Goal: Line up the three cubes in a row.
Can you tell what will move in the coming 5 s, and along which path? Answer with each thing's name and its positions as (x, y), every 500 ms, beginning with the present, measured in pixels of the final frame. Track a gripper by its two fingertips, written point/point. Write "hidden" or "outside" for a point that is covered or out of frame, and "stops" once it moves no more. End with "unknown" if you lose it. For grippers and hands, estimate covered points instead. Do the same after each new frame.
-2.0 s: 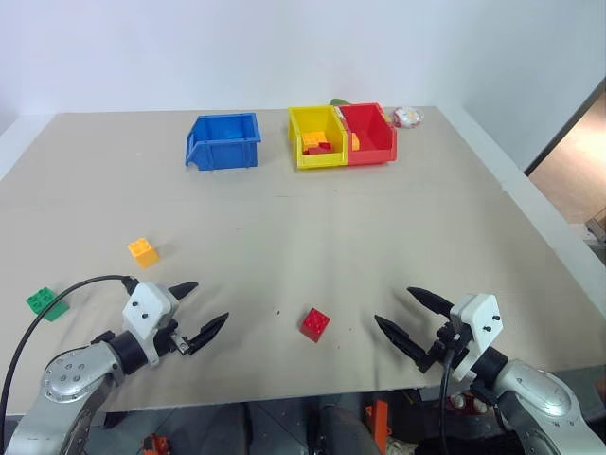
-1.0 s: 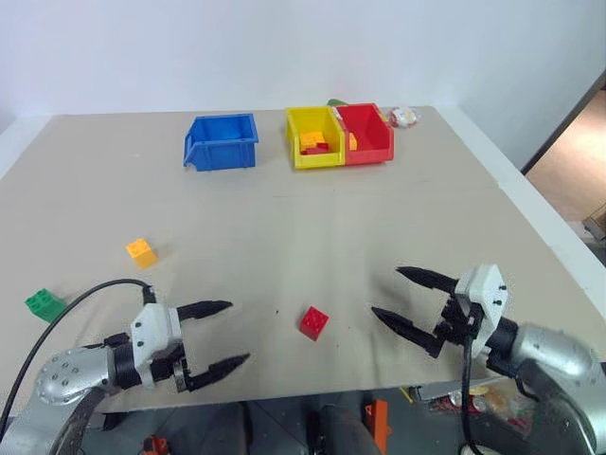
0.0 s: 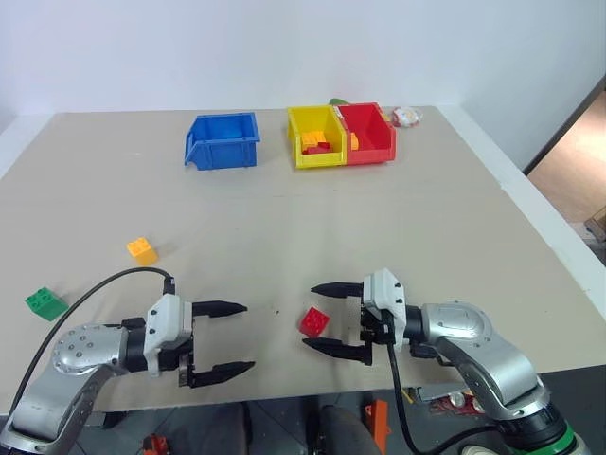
red cube: (314, 324) (314, 324) (313, 323) (316, 311) (327, 289) (324, 299) stops
left gripper: (248, 309)/(256, 362) (245, 305)/(255, 357) (246, 300)/(255, 352) (245, 299)/(254, 351) (243, 300)/(254, 351) (242, 303)/(254, 355) (240, 289)/(255, 339) (140, 297)/(166, 318) (40, 306)/(78, 296) (6, 309)/(48, 290) (21, 305)/(61, 291)
right gripper: (311, 290)/(302, 340) (313, 293)/(299, 337) (313, 304)/(301, 338) (315, 302)/(308, 324) (326, 279)/(322, 301) (322, 287)/(322, 310) (320, 267)/(329, 309) (306, 254)/(313, 300) (292, 240)/(298, 290) (287, 238)/(293, 289) (288, 242)/(296, 295)

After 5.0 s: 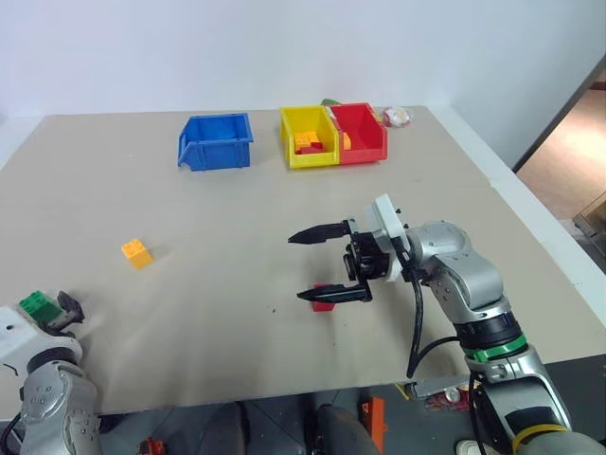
green cube: (42, 307) (39, 304) (77, 294) (176, 272) (247, 273) (267, 299) stops
left gripper: (21, 305)/(61, 291) (26, 302)/(46, 293) (67, 291)/(85, 288) (173, 264)/(186, 276) (247, 261)/(256, 282) (268, 286)/(275, 309) (271, 288)/(277, 311) (265, 279)/(270, 308) (216, 240)/(230, 281) (138, 215)/(169, 240) (119, 222)/(150, 245)
right gripper: (288, 242)/(296, 295) (291, 243)/(298, 297) (299, 238)/(304, 292) (318, 228)/(318, 281) (330, 225)/(327, 277) (330, 230)/(327, 282) (332, 234)/(329, 285) (332, 234)/(329, 285) (329, 233)/(327, 284) (319, 230)/(316, 277) (316, 229)/(313, 276)

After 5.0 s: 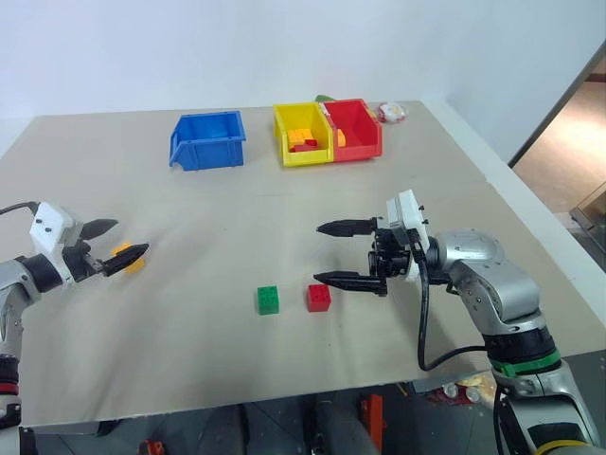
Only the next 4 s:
yellow cube: (129, 256) (129, 256) (134, 257) (164, 274) (205, 298) (207, 305) (211, 308) stops
left gripper: (119, 222)/(150, 245) (129, 244)/(158, 267) (142, 248)/(158, 260) (176, 265)/(188, 279) (223, 289)/(228, 308) (225, 296)/(227, 316) (229, 300)/(230, 320) (222, 286)/(226, 312) (200, 252)/(211, 292)
right gripper: (316, 229)/(313, 276) (319, 235)/(317, 282) (322, 238)/(320, 285) (322, 239)/(320, 287) (320, 241)/(321, 290) (320, 243)/(321, 293) (322, 246)/(323, 295) (325, 242)/(325, 291) (332, 228)/(329, 277)

